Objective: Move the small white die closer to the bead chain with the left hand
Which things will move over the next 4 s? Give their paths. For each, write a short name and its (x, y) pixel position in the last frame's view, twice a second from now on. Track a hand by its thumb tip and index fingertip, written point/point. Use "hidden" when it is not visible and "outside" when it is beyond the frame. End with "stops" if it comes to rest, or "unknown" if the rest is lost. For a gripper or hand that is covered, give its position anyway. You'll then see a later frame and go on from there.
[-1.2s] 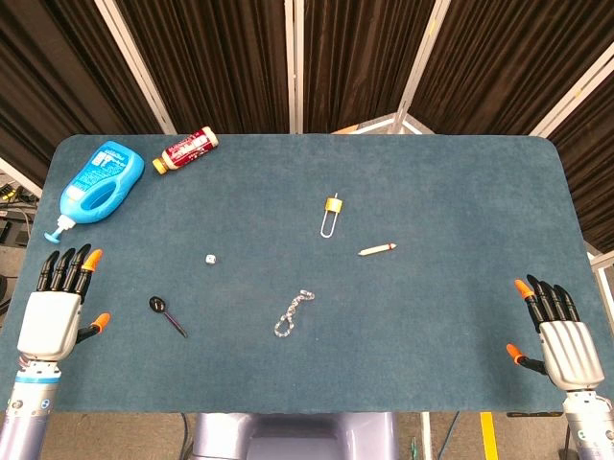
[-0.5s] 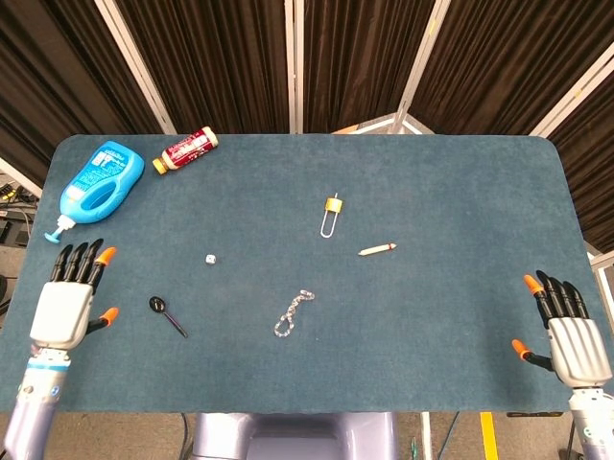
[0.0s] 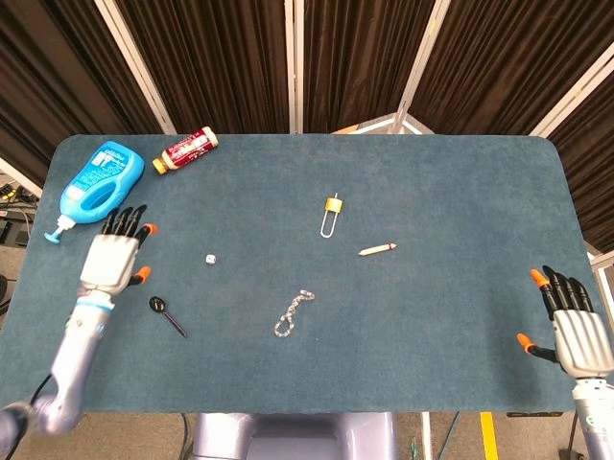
small white die: (211, 259) (211, 259) (211, 259) (211, 259) (211, 259) (216, 256) (243, 263) (255, 277) (260, 280)
left hand: (149, 268)/(155, 229) (184, 260)/(188, 232) (206, 264)/(209, 239) (210, 267)/(212, 248) (211, 265)/(213, 252) (216, 262)/(218, 251) (237, 264)/(242, 249) (224, 271)/(232, 238) (194, 279)/(201, 228)

